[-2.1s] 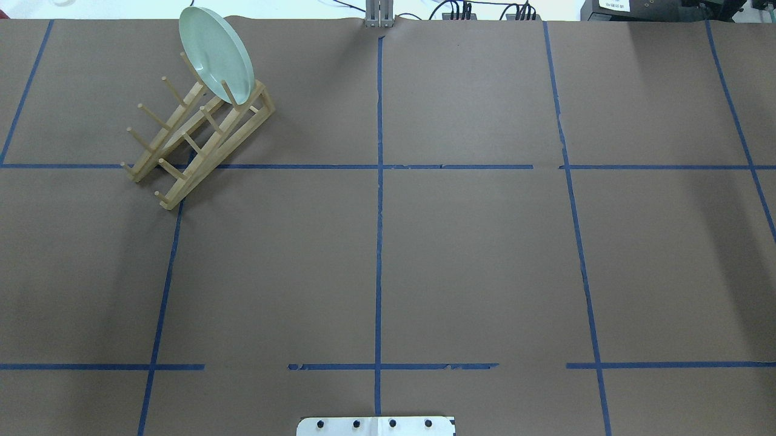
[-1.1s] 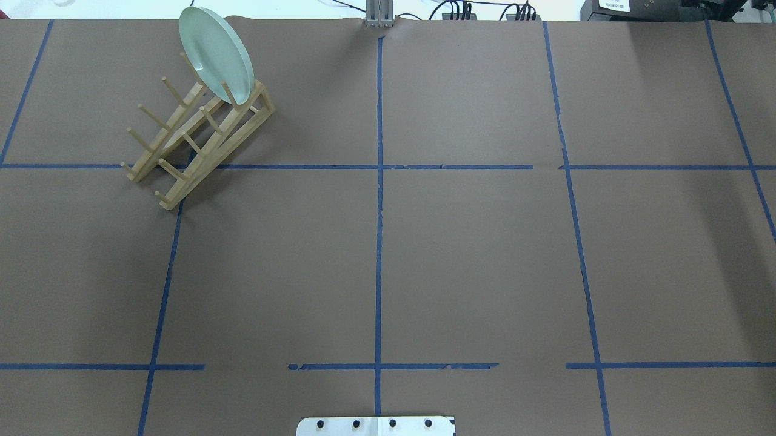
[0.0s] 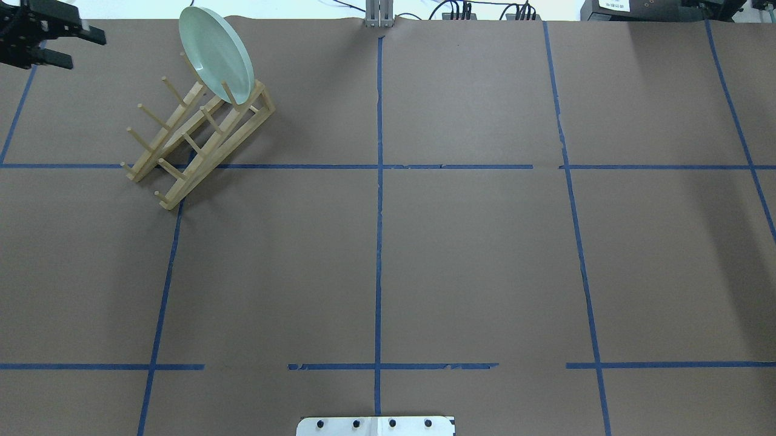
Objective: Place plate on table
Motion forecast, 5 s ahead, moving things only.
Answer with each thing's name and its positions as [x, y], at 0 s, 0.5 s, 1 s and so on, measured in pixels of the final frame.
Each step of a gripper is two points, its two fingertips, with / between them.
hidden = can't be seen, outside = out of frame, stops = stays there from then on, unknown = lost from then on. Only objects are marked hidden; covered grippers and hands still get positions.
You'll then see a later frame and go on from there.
pale green plate: [216, 56] [216, 56] [216, 56] [216, 56] [216, 56] [216, 56] [220, 59] [203, 34] [186, 11] [200, 39] [228, 93]
wooden dish rack: [200, 136] [200, 136] [200, 136] [200, 136] [200, 136] [201, 136] [223, 144] stops
black robot gripper: [105, 38]/[73, 63] [158, 28]/[133, 62] [210, 18]/[194, 62] [236, 18]/[226, 56] [238, 26]/[231, 47] [236, 30]/[231, 41] [226, 18]/[223, 24] outside outside outside [260, 49]/[255, 57]

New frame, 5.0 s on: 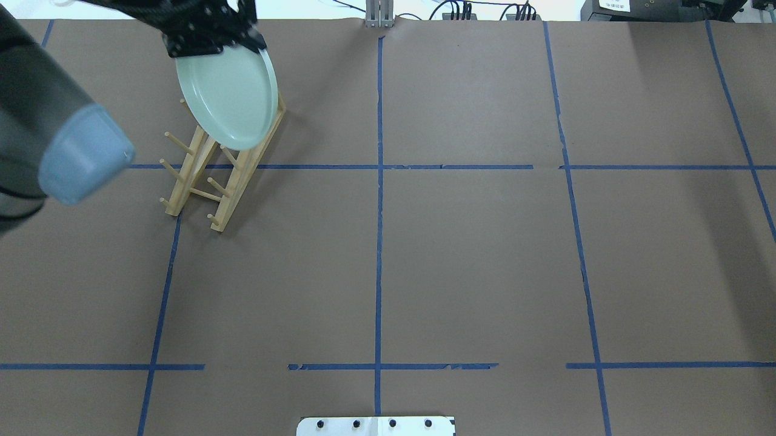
pale green plate: [227, 88] [258, 198] [273, 248] [281, 265] [286, 275] [287, 281] stops
black robot gripper: [258, 44]/[253, 51] [292, 180]/[289, 187] [310, 248]/[308, 256] [320, 273]/[316, 285] [326, 276]/[320, 297] [230, 115]/[222, 140] outside outside outside outside outside

